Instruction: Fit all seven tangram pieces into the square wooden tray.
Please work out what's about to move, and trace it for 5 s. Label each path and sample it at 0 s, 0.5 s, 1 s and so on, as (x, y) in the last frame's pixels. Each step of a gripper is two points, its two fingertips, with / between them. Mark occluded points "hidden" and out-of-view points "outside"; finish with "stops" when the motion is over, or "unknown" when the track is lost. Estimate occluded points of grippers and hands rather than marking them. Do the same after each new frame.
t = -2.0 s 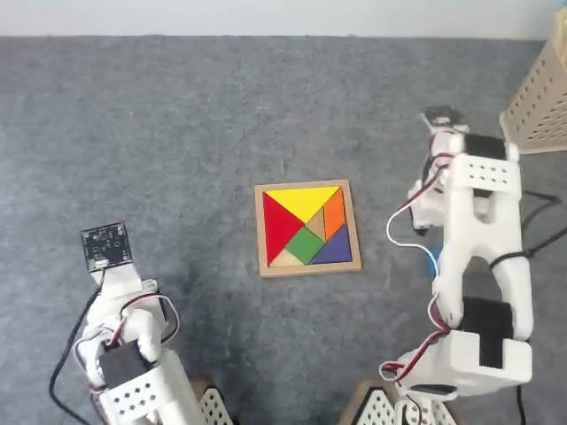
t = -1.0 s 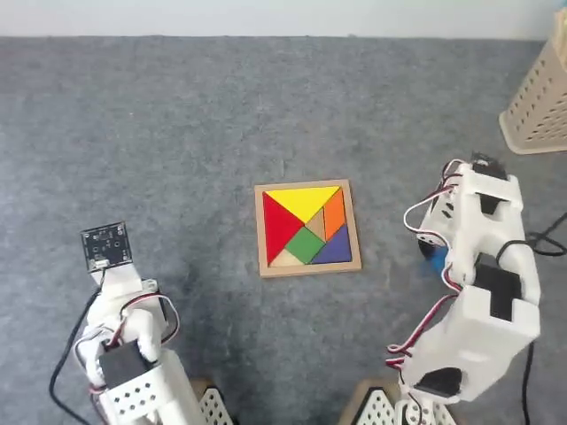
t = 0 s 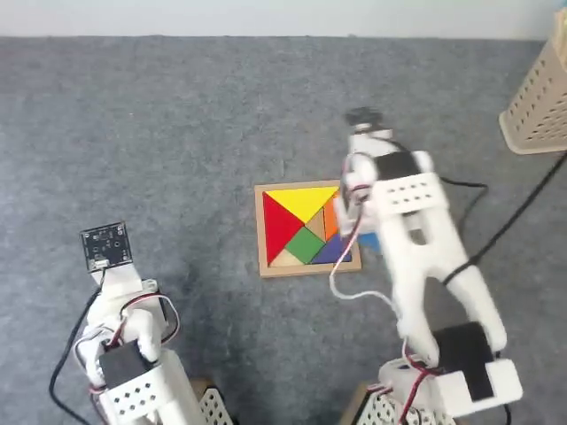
small blue triangle piece: (372, 240) (341, 235) (309, 229) (305, 233) (304, 232) (305, 237) (307, 249) (309, 261) (306, 271) hidden hidden
right gripper: (373, 227)/(375, 239) (341, 221)/(342, 234) (308, 216)/(310, 228) (309, 213)/(313, 227) (314, 206)/(321, 222) (315, 220)/(321, 233) (316, 230)/(322, 242) (321, 242)/(326, 253) (317, 245)/(323, 257) (310, 256)/(317, 267) (305, 259)/(312, 269)

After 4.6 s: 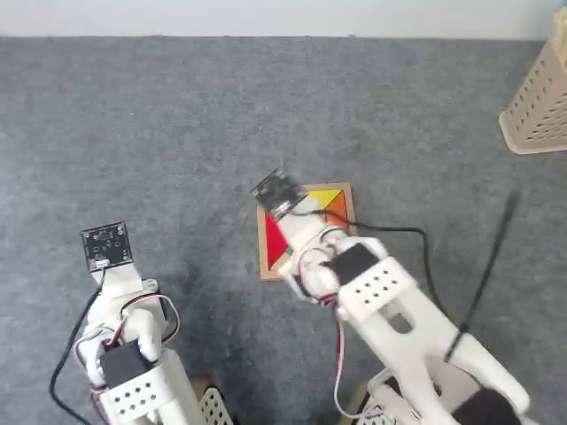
small blue triangle piece: hidden hidden hidden hidden hidden hidden (290, 247) hidden hidden hidden (287, 262)
right gripper: (308, 259)/(315, 269) (304, 259)/(311, 269) (304, 254)/(310, 264) (305, 252)/(311, 262) (304, 258)/(310, 267) (302, 260)/(308, 269) (296, 250)/(304, 257) (287, 257)/(297, 263) (284, 260)/(294, 265) (291, 251)/(300, 256) (305, 231)/(312, 237)

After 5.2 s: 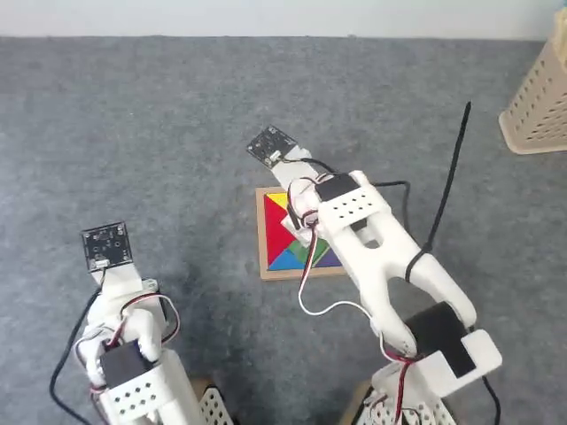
right gripper: (309, 224)/(315, 231) (311, 230)/(316, 237) (307, 230)/(312, 237) (295, 250)/(301, 256) (297, 255)/(303, 260) (309, 248)/(314, 254) (316, 243)/(322, 249) (321, 239)/(326, 244) (386, 227)/(388, 233) (481, 247)/(480, 254) (519, 290)/(516, 296)

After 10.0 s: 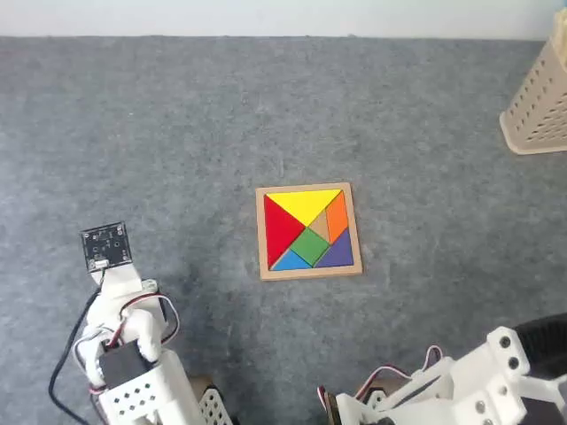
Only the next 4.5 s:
right gripper: outside outside (524, 289)/(521, 294) (487, 283)/(485, 289) (450, 277)/(450, 283) (452, 280)/(451, 287) (455, 287)/(454, 293) stops

